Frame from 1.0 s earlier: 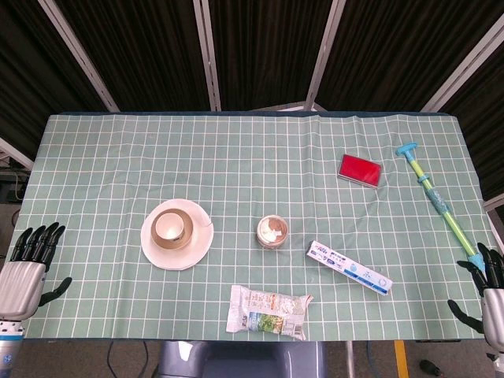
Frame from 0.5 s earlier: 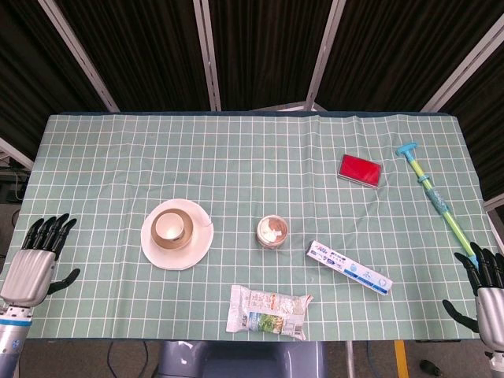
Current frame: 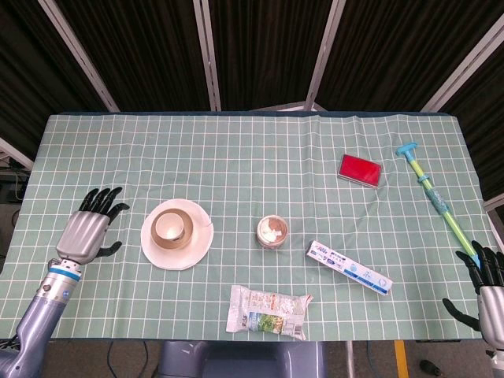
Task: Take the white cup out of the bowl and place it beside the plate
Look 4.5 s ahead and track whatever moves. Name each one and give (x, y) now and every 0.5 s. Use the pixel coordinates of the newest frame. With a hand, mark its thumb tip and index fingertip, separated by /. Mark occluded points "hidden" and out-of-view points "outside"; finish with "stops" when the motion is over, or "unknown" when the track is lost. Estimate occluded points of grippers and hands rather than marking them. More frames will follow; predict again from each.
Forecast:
white paper cup: (170, 227) (170, 227) (170, 227) (170, 227) (170, 227) (169, 231) (152, 219) (119, 220) (110, 219) (109, 219)
left robot hand: (121, 243)/(128, 207) (146, 242)/(158, 198) (168, 239)/(180, 207) (165, 241)/(176, 205) (164, 241)/(176, 204) (164, 240)/(171, 218) (146, 229)/(153, 206) (115, 230)/(121, 208) (107, 234)/(114, 192) (89, 243)/(86, 193)
right robot hand: (444, 299)/(457, 252) (446, 298)/(462, 250) (454, 295)/(474, 248) (459, 295)/(482, 247) (457, 295)/(479, 247) (461, 294)/(486, 247) (458, 294)/(483, 248) (452, 296)/(475, 249) (451, 296)/(472, 249) (450, 297)/(467, 251)

